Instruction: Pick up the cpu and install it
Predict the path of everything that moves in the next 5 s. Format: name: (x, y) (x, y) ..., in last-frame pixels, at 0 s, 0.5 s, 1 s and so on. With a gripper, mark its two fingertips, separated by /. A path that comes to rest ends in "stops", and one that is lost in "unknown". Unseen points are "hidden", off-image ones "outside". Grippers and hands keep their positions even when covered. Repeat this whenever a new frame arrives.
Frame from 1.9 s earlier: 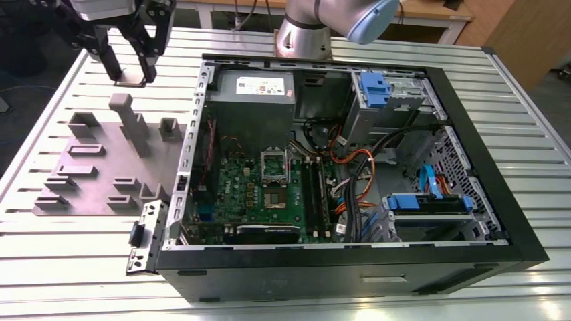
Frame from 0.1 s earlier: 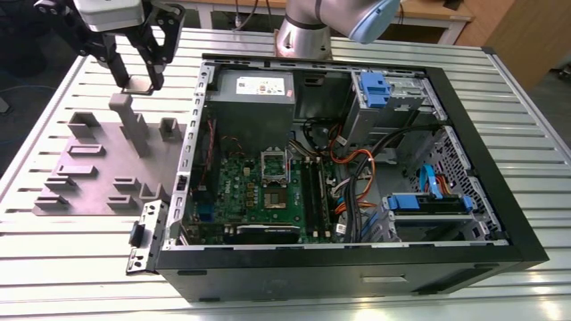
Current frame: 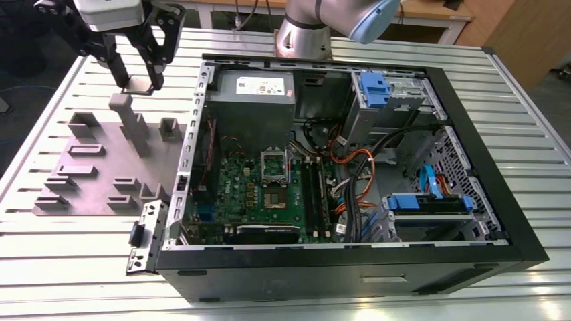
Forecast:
square silver CPU chip: (138, 85) (138, 85) (139, 85) (143, 86) (144, 86) (147, 86) (149, 86) (151, 86) (153, 86) stops
gripper: (159, 91)/(129, 89) (159, 91)/(129, 89) (160, 91)/(130, 89) (164, 91)/(134, 89) (164, 91)/(134, 89) (168, 91)/(138, 89) (169, 91)/(139, 89) (169, 91)/(139, 89) (171, 91)/(141, 89) (178, 91)/(148, 89) (178, 91)/(149, 89)

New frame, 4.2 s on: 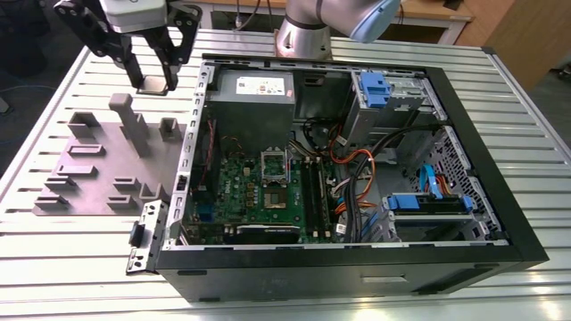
square silver CPU chip: (153, 86) (155, 86) (158, 86) (160, 86) (162, 86) (163, 86) (163, 86) (167, 86) (169, 86) (172, 86) (174, 86)
gripper: (176, 91)/(146, 89) (178, 91)/(148, 89) (180, 91)/(150, 89) (182, 91)/(152, 89) (182, 91)/(152, 89) (182, 91)/(152, 89) (185, 91)/(155, 89) (186, 91)/(157, 89) (191, 91)/(161, 89) (191, 91)/(162, 89) (196, 91)/(166, 90)

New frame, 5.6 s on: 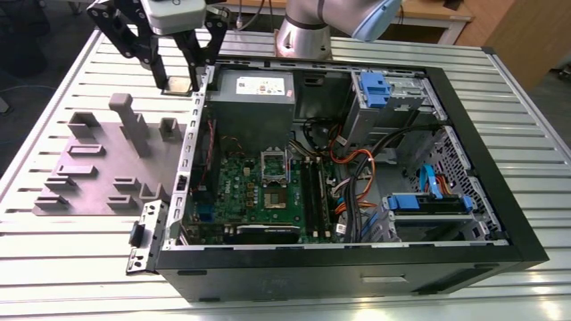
square silver CPU chip: (178, 86) (179, 86) (181, 86) (181, 86) (183, 86) (186, 86) (187, 86) (187, 86) stops
gripper: (197, 91)/(167, 90) (198, 91)/(168, 90) (200, 91)/(170, 90) (200, 91)/(170, 90) (202, 92)/(173, 90) (205, 92)/(175, 90) (205, 92)/(176, 90) (205, 92)/(176, 90) stops

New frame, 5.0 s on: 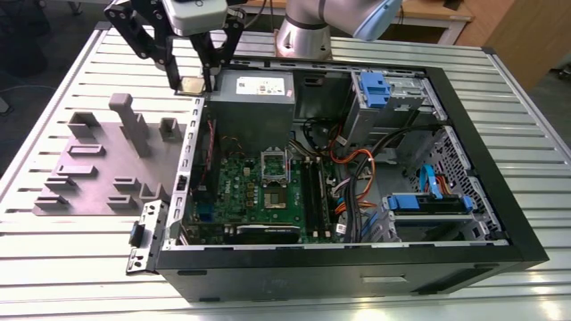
square silver CPU chip: (192, 86) (194, 86) (197, 86) (200, 87) (206, 87) (207, 87) (208, 87) (209, 87) (213, 87) (216, 87) (218, 87)
gripper: (210, 92)/(180, 90) (216, 92)/(187, 90) (217, 92)/(187, 90) (217, 92)/(187, 90) (225, 92)/(195, 90) (226, 92)/(197, 90) (226, 92)/(197, 90) (230, 92)/(200, 90) (232, 92)/(203, 90) (233, 92)/(203, 90) (240, 92)/(210, 90)

